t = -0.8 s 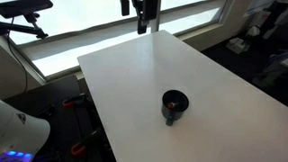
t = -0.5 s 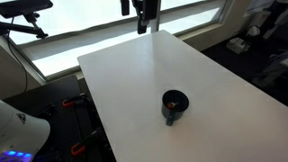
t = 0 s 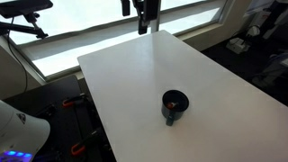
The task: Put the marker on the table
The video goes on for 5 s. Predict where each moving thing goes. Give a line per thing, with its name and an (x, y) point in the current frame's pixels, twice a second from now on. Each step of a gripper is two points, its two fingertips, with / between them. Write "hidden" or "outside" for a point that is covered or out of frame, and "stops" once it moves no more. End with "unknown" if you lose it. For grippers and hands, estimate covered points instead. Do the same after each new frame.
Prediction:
gripper: (143, 33)/(128, 16) (165, 48)/(148, 32) (190, 81)/(168, 64) (194, 88)/(172, 71) (193, 87)/(172, 76) (181, 96)/(164, 86) (184, 96)/(167, 85) (183, 97)/(168, 87) (183, 106)/(168, 94) (178, 110)/(165, 99) (175, 110)/(163, 101)

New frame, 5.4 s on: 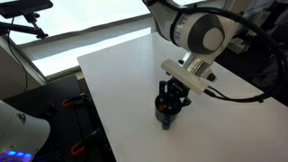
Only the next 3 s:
small red and white marker: (165, 108) (165, 107) (166, 99) (160, 65) (147, 61) (135, 66) (134, 74)
dark teal mug: (167, 110) (167, 109) (169, 106) stops
gripper: (165, 111)/(161, 108) (164, 111)/(160, 108) (166, 102)/(162, 99) (159, 71)/(155, 69) (149, 52)/(146, 51) (137, 69)/(134, 68) (137, 76)/(131, 74)

